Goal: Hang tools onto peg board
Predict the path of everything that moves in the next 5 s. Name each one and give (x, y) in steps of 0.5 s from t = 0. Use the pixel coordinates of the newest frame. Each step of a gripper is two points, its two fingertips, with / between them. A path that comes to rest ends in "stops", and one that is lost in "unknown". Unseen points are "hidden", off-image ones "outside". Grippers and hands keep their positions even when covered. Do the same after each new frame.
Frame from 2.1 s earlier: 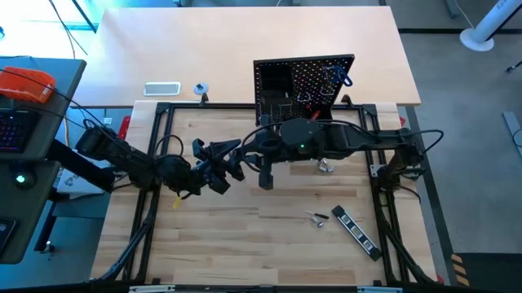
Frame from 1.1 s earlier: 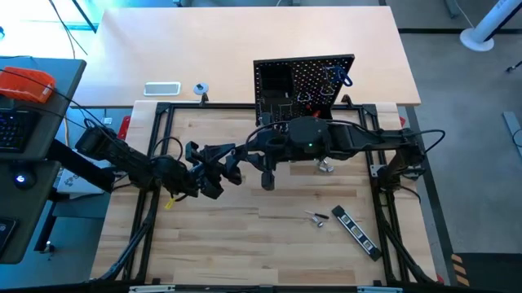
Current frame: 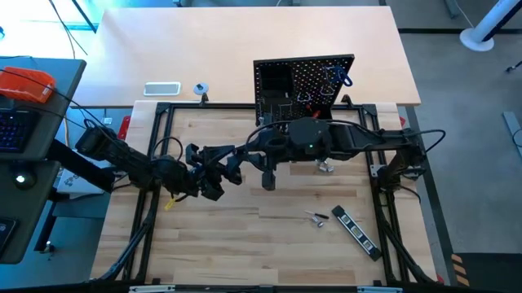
silver socket: (236, 151) (237, 152) (238, 150) (240, 148) (241, 146) (242, 123) (258, 95) (268, 81) hidden hidden hidden
robot's left gripper: (236, 147)/(247, 154) (237, 152)/(247, 157) (238, 146)/(245, 150) (240, 147)/(245, 150) (239, 144)/(244, 147) (242, 122)/(247, 128) (255, 80)/(258, 88) (275, 74)/(276, 81) (273, 72)/(275, 78) (274, 77)/(276, 86) (271, 75)/(272, 85)
robot's right gripper: (236, 156)/(237, 153) (236, 156)/(237, 152) (236, 155)/(236, 151) (237, 155)/(237, 151) (247, 153)/(249, 142) (277, 162)/(281, 149) (299, 176)/(302, 164) (292, 204)/(291, 190) (291, 238)/(283, 225) (289, 237)/(281, 225) (299, 230)/(290, 217)

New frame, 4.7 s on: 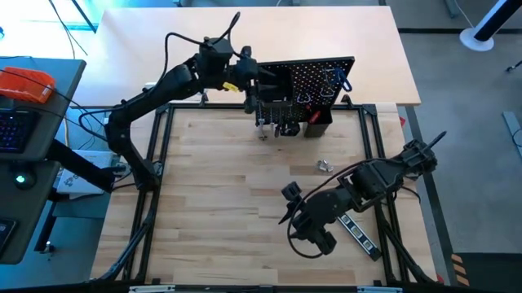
robot's left gripper: (275, 76)/(276, 86) (264, 73)/(265, 84) (252, 96)/(251, 107) (253, 127)/(251, 137) (256, 147)/(253, 156) (266, 175)/(263, 184) (268, 183)/(267, 192) (260, 180)/(260, 189) (266, 188)/(265, 196) stops
robot's right gripper: (290, 237)/(281, 224) (311, 222)/(302, 208) (336, 196)/(329, 181) (363, 183)/(355, 168) (368, 184)/(361, 170) (332, 200)/(328, 189) (320, 181)/(322, 172) (317, 173)/(322, 166) (317, 168)/(323, 162) (316, 165)/(321, 160) (313, 166)/(314, 165)

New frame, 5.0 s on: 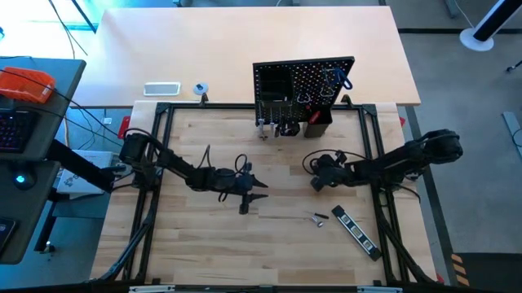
silver socket: hidden hidden hidden (285, 189) (284, 190) (284, 190) (284, 188) (280, 180) (276, 163) (270, 109) (272, 77)
small silver socket: hidden hidden hidden (355, 211) (364, 225) (373, 236) (376, 242) stops
small silver socket: hidden hidden hidden hidden hidden (349, 195) (355, 204) (363, 216) (370, 227) (374, 233) (376, 236)
robot's left gripper: (268, 188)/(268, 196) (269, 181)/(269, 189) (270, 181)/(270, 189) (279, 182)/(278, 189) (283, 184)/(282, 194) (288, 186)/(286, 196) (287, 189)/(285, 195) (286, 186)/(285, 191) (277, 164)/(277, 169) (267, 106)/(270, 114) (272, 72)/(274, 80)
robot's right gripper: (313, 166)/(314, 165) (309, 174)/(310, 172) (294, 186)/(294, 184) (283, 192)/(283, 190) (282, 193)/(282, 191) (282, 193)/(282, 192) (282, 194)/(282, 192) (282, 194)/(282, 191) (286, 201)/(286, 193) (291, 201)/(292, 193) (291, 200)/(292, 192)

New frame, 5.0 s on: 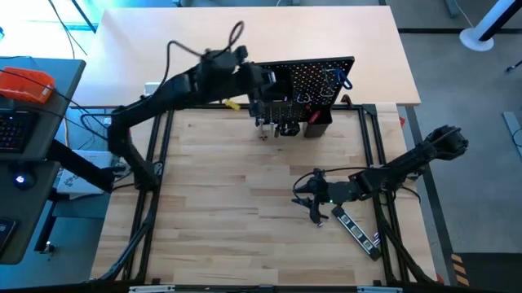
robot's left gripper: (272, 72)/(274, 80) (274, 75)/(275, 83) (274, 72)/(277, 84) (266, 74)/(268, 90) (256, 147)/(252, 162) (283, 195)/(277, 207) (307, 200)/(300, 212) (330, 199)/(323, 213) (304, 186)/(299, 195) (316, 172)/(311, 182) (259, 127)/(256, 140)
robot's right gripper: (291, 200)/(292, 192) (291, 200)/(292, 192) (291, 200)/(292, 192) (293, 201)/(294, 193) (310, 213)/(310, 205) (330, 228)/(329, 220) stops

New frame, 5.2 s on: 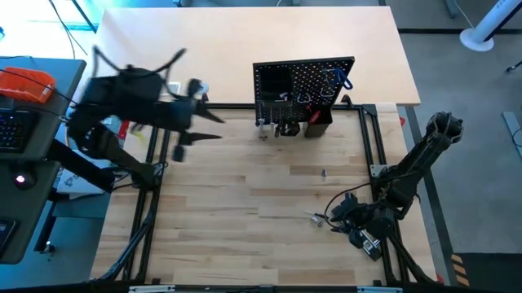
small black-handled screwdriver: (318, 215) (318, 215) (318, 215) (318, 215) (318, 215) (318, 215) (318, 215) (318, 213) (317, 202) (305, 161) (287, 113)
robot's left gripper: (226, 120)/(224, 133) (218, 132)/(217, 143) (254, 168)/(252, 178) (276, 191)/(273, 199) (293, 200)/(290, 209) (298, 203)/(295, 212) (298, 203)/(295, 212) (294, 198)/(291, 206) (289, 188)/(286, 196) (283, 184)/(280, 192) (281, 184)/(278, 192)
robot's right gripper: (331, 230)/(330, 222) (330, 230)/(330, 221) (329, 229)/(329, 220) (329, 229)/(329, 220) (329, 228)/(329, 220) (326, 224)/(328, 215) (323, 219)/(324, 215) (323, 211)/(324, 211) (323, 196)/(323, 195) (312, 161)/(312, 161) (295, 115)/(295, 115)

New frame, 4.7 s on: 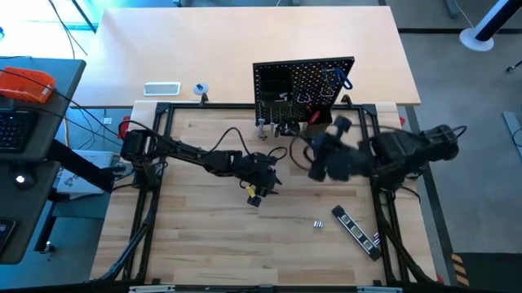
small black-handled screwdriver: (298, 136) (280, 97) (272, 80) (272, 78) hidden hidden hidden hidden hidden hidden hidden
robot's left gripper: (281, 184)/(278, 192) (281, 184)/(278, 193) (281, 185)/(278, 193) (281, 185)/(278, 193) (284, 191)/(280, 199) (296, 203)/(292, 212) (306, 219)/(301, 227) (315, 220)/(310, 233) stops
robot's right gripper: (307, 141)/(307, 141) (288, 100)/(289, 99) (283, 87)/(283, 86) (281, 90)/(284, 86) (284, 96)/(288, 86) (308, 143)/(310, 133) (318, 184)/(320, 175) (327, 214)/(330, 206) (331, 223)/(334, 215) (332, 230)/(335, 222) (333, 236)/(337, 229)

